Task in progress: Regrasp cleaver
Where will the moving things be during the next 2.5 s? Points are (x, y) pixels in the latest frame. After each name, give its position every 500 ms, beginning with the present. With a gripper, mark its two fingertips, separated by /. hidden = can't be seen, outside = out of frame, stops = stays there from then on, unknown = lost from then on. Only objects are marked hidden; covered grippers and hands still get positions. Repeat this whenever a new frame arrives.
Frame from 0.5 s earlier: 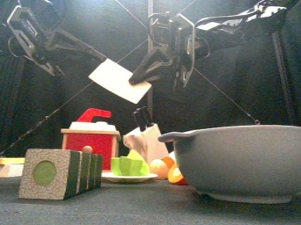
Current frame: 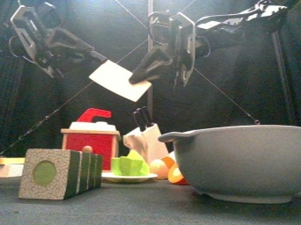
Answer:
toy cleaver with black handle: (114, 76) (120, 104) (122, 78) (124, 76) (126, 77) (127, 80)
robot's left gripper: (97, 64)/(89, 43) (100, 61)/(92, 37) (87, 78)/(74, 50) (97, 100)/(86, 73) (96, 107)/(88, 85) (87, 87)/(82, 75)
robot's right gripper: (136, 75)/(138, 84) (139, 78)/(140, 87) (143, 46)/(143, 58) (144, 44)/(144, 56) (144, 44)/(144, 55) (150, 62)/(150, 73)

